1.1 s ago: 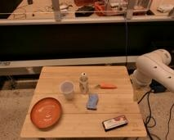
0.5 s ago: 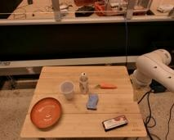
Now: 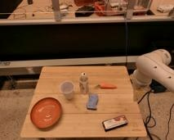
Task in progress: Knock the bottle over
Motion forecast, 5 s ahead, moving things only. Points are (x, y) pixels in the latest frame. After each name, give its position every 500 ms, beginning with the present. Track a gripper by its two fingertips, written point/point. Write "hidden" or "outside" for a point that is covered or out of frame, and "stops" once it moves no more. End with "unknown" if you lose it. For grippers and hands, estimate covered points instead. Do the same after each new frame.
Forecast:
robot's right gripper: (134, 101)/(129, 81) (134, 101)/(129, 81) (127, 97)/(122, 77) (121, 95)/(115, 75) (118, 94)/(112, 75) (115, 94)/(108, 75) (113, 93)/(105, 75) (112, 93)/(104, 75) (109, 90)/(104, 79) (106, 85)/(104, 82) (103, 83)/(103, 82)

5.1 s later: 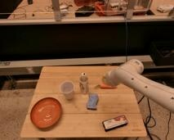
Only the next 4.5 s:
small clear bottle with white cap: (84, 84) (84, 84) (84, 84) (84, 84) (84, 84) (84, 84) (84, 84) (84, 84) (82, 84) (80, 84)
robot's right gripper: (103, 83)/(102, 82) (100, 83)/(100, 82) (99, 82)/(98, 81) (96, 82)/(95, 81) (94, 81)/(93, 80) (93, 80)/(92, 79) (90, 79)/(90, 78) (87, 78)/(87, 78) (85, 79)/(84, 78) (82, 79)/(81, 78)

